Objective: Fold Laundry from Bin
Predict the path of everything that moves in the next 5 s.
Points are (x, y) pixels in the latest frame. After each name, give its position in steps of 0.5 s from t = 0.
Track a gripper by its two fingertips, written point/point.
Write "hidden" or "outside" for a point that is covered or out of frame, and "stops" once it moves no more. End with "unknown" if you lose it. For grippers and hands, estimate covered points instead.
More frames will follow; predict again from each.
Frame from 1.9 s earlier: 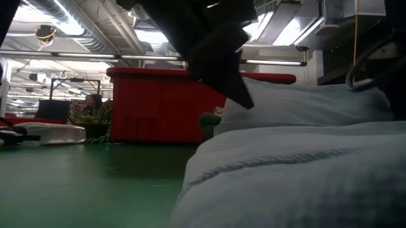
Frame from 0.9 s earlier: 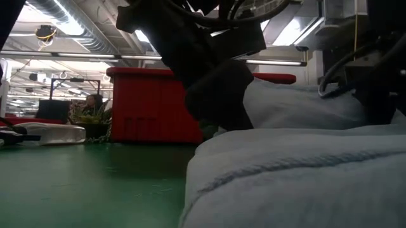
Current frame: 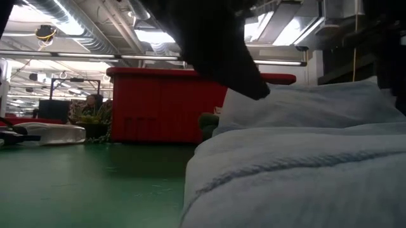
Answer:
light blue jeans: (311, 155) (311, 155) (311, 155) (311, 155) (306, 157) (282, 154) (247, 149) (234, 147) (233, 147) (238, 146) (249, 141)
left gripper: (269, 93)/(259, 99) (280, 56)/(266, 76) (280, 52)/(265, 74) (280, 47)/(265, 72) (272, 31)/(260, 58) (230, 11)/(206, 41) (216, 19)/(161, 44) (172, 16)/(107, 46) (102, 75)/(49, 99) (83, 141)/(37, 149) (99, 182)/(64, 194)

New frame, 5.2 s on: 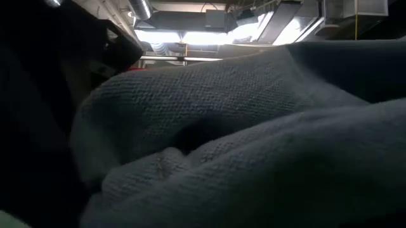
light blue jeans: (254, 138) (279, 79) (300, 77) (309, 82) (315, 91) (320, 108) (322, 111) (324, 114) stops
left gripper: (108, 199)/(79, 218) (136, 3)/(124, 10) outside outside (243, 42)/(239, 46) (239, 60)/(235, 63) (234, 67)/(230, 70) (233, 77)/(228, 80) (229, 64)/(222, 67) (235, 34)/(224, 37) (263, 65)/(255, 67)
right gripper: outside outside outside outside outside (395, 73)/(388, 71) (390, 75)/(383, 73) (387, 80)/(379, 78) (384, 73)/(375, 70) (384, 49)/(372, 47) (354, 63)/(344, 61)

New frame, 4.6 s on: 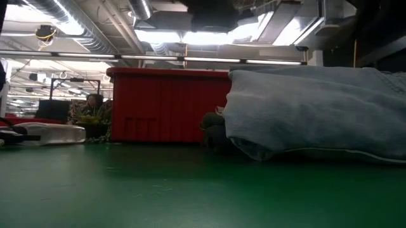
light blue jeans: (324, 114) (324, 115) (324, 117) (325, 120) (325, 122) (327, 126) (327, 127) (326, 124) stops
left gripper: (237, 27)/(225, 30) (270, 74)/(262, 76) (278, 86)/(271, 88) (279, 89)/(272, 91) (282, 64)/(274, 69) (289, 89)/(281, 92) (286, 97)/(278, 100) (275, 71)/(266, 77) (259, 50)/(252, 58) (255, 51)/(247, 59) (253, 54)/(245, 61)
right gripper: (384, 43)/(371, 41) (347, 68)/(337, 66) (337, 78)/(327, 76) (334, 84)/(323, 81) (333, 85)/(320, 83) (364, 101)/(351, 99) (373, 106)/(360, 104) (370, 98)/(357, 96) (357, 80)/(344, 78) (337, 63)/(328, 62) (332, 70)/(324, 69)

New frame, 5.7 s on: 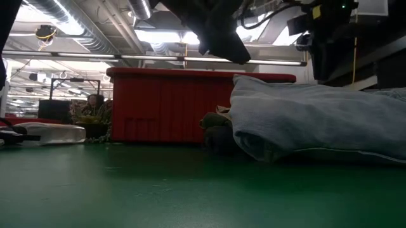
right gripper: (325, 80)/(318, 79) (343, 78)/(334, 77) (362, 77)/(351, 77) (364, 76)/(352, 76) (365, 76)/(353, 76) (375, 83)/(349, 82) (386, 90)/(346, 87) (389, 99)/(348, 93) (392, 107)/(351, 99) (393, 112)/(352, 102) (388, 112)/(356, 105)

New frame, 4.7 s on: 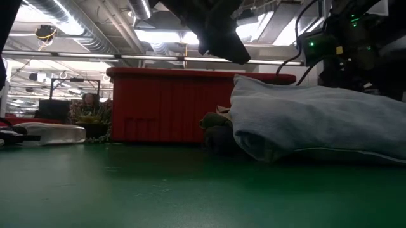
light blue jeans: (326, 123) (326, 123) (325, 124) (325, 124) (325, 124) (325, 124) (325, 124) (327, 124) (328, 120) (329, 117) (331, 114)
left gripper: (251, 58)/(243, 64) (251, 58)/(243, 64) (251, 58)/(243, 64) (251, 58)/(244, 63) (248, 61)/(240, 66) (247, 62)/(237, 68) (247, 63)/(235, 70) (250, 81)/(240, 97) (256, 85)/(246, 109) (260, 77)/(250, 98) (261, 71)/(253, 88)
right gripper: (393, 112)/(352, 103) (384, 112)/(358, 106) (374, 108)/(365, 106) (374, 108)/(365, 106) (374, 108)/(365, 106) (374, 108)/(365, 106) (374, 108)/(365, 106) (374, 108)/(365, 106) (374, 108)/(365, 106) (374, 107)/(365, 105) (378, 98)/(368, 96)

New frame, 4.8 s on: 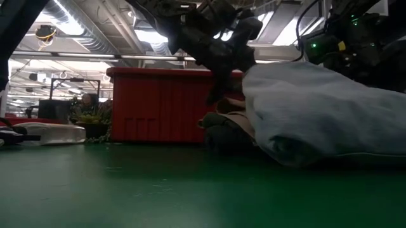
light blue jeans: (330, 117) (331, 111) (332, 110) (332, 110) (333, 108) (326, 89) (319, 71) (320, 65) (310, 81) (305, 89) (304, 92)
left gripper: (260, 75)/(251, 92) (262, 67)/(254, 84) (263, 64)/(255, 81) (264, 60)/(255, 80) (264, 53)/(257, 71) (262, 25)/(255, 39) (261, 4)/(252, 15) (261, 1)/(253, 10) (233, 50)/(225, 56) (219, 69)/(213, 73) (220, 75)/(211, 78)
right gripper: (374, 106)/(365, 104) (380, 93)/(370, 91) (381, 92)/(371, 90) (381, 92)/(371, 90) (381, 88)/(371, 86) (368, 68)/(360, 66) (353, 46)/(346, 44) (345, 35)/(337, 34) (326, 56)/(318, 55) (313, 73)/(305, 72) (312, 77)/(302, 76)

